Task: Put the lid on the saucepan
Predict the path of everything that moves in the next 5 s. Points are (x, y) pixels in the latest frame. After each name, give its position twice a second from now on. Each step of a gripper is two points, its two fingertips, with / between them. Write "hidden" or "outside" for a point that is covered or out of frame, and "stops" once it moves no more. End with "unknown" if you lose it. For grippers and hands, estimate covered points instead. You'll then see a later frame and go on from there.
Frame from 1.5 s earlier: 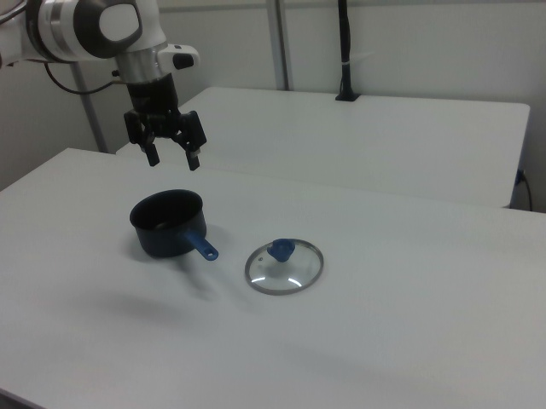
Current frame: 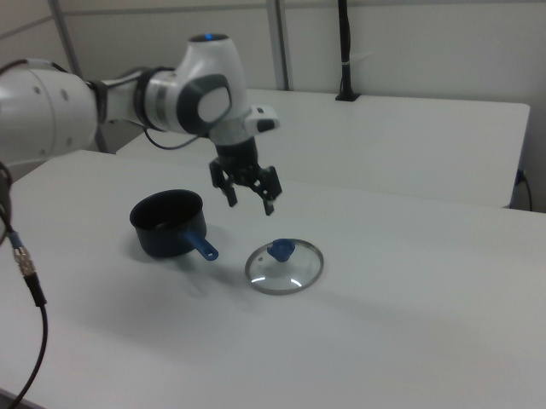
glass lid with blue knob: (284, 265) (285, 265) (285, 266) (286, 264) (285, 248) (278, 233) (223, 213) (180, 200) (172, 204) (166, 207) (165, 207)
gripper: (269, 212)/(235, 205) (302, 248)/(268, 242) (301, 258)/(274, 254) (297, 255)/(267, 252) (293, 256)/(270, 253) (292, 224)/(269, 222) (237, 193)/(215, 191) (180, 189)/(159, 189) (175, 199)/(154, 199) (172, 200)/(152, 200) (176, 187)/(145, 187)

